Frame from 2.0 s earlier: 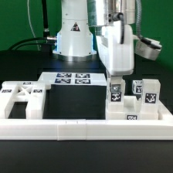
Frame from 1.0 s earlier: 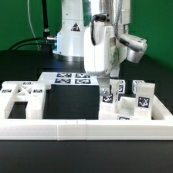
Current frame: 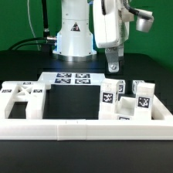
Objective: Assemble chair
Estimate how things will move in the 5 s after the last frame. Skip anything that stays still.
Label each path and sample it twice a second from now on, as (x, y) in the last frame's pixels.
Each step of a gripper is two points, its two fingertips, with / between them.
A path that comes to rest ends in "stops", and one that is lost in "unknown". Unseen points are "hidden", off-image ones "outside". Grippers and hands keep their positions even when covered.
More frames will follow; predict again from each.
gripper: (119, 65)/(115, 70) (112, 64)/(117, 68) (108, 65)/(128, 69) (103, 67)/(132, 68) (102, 75)/(133, 77) (94, 81)/(124, 83) (88, 91)/(119, 94) (89, 94)/(119, 98) (93, 99)/(123, 103) (93, 99)/(123, 101) (94, 94)/(126, 97)

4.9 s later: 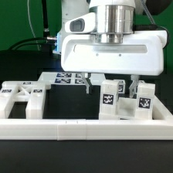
white chair seat with legs: (127, 104) (127, 104) (127, 104) (127, 104) (125, 102) (124, 101) (131, 79) (123, 90) (120, 88) (114, 85) (106, 84)
gripper: (94, 94)/(126, 96) (94, 97)/(125, 99) (94, 99)/(125, 101) (95, 104)/(124, 106) (101, 106)/(117, 107) (105, 104)/(116, 105) (111, 80)/(123, 80) (106, 80)/(117, 80) (101, 77)/(112, 77) (98, 74)/(109, 74) (89, 69)/(99, 69)

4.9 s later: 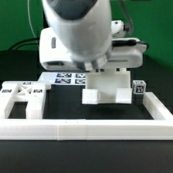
white chair seat with legs: (107, 84) (100, 85) (95, 86) stops
gripper: (92, 72)/(102, 71) (81, 65)/(91, 64) (72, 71)/(95, 71) (63, 69)/(90, 68) (61, 76)/(89, 75) (51, 75)/(83, 71) (43, 81)/(75, 79) (34, 83)/(66, 82) (21, 89)/(55, 89) (15, 98)/(47, 98) (16, 98)/(49, 97)

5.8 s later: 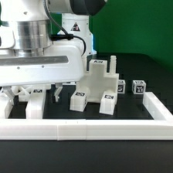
white chair backrest: (23, 99) (23, 99) (23, 99) (25, 94) (27, 81) (29, 66) (36, 52) (65, 38) (92, 38) (92, 40) (94, 41)
gripper: (19, 105)/(50, 102) (21, 109)/(51, 107) (26, 110)/(48, 109) (31, 109)/(44, 108) (35, 81)/(49, 80) (40, 63)/(55, 62) (44, 58)/(58, 57) (68, 43)/(80, 43) (95, 44)/(107, 43) (98, 45)/(111, 45) (101, 47)/(114, 46)

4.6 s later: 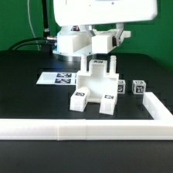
white chair seat with legs: (96, 86) (96, 86) (96, 86) (96, 86) (96, 86) (96, 86) (96, 86) (96, 86) (95, 86) (91, 88) (89, 87)
white chair backrest: (92, 41) (94, 42) (99, 44) (99, 46) (98, 46) (99, 48) (99, 51) (98, 54) (97, 56) (93, 59) (91, 63)
gripper: (99, 46)/(113, 46) (103, 48)/(116, 47) (107, 50)/(121, 50) (107, 52)/(120, 52) (107, 51)/(120, 51) (106, 54)/(119, 54) (107, 55)/(120, 55) (106, 59)/(119, 59) (105, 64)/(118, 64) (100, 66)/(113, 66) (100, 67)/(113, 66)

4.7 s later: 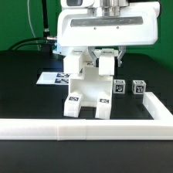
white chair seat with legs: (90, 89) (89, 85) (89, 83) (89, 83) (89, 83) (89, 83) (89, 83) (90, 83) (92, 87) (92, 89) (92, 89)
white chair backrest: (91, 60) (91, 65) (91, 68) (91, 68) (91, 68) (91, 68) (91, 68) (90, 66) (91, 67) stops
gripper: (100, 67)/(113, 66) (99, 67)/(115, 66) (90, 69)/(121, 68) (94, 47)/(125, 46) (94, 38)/(124, 36) (80, 35)/(108, 34) (76, 43)/(104, 42) (76, 56)/(104, 56) (76, 62)/(106, 62) (80, 68)/(111, 68) (81, 64)/(113, 64)

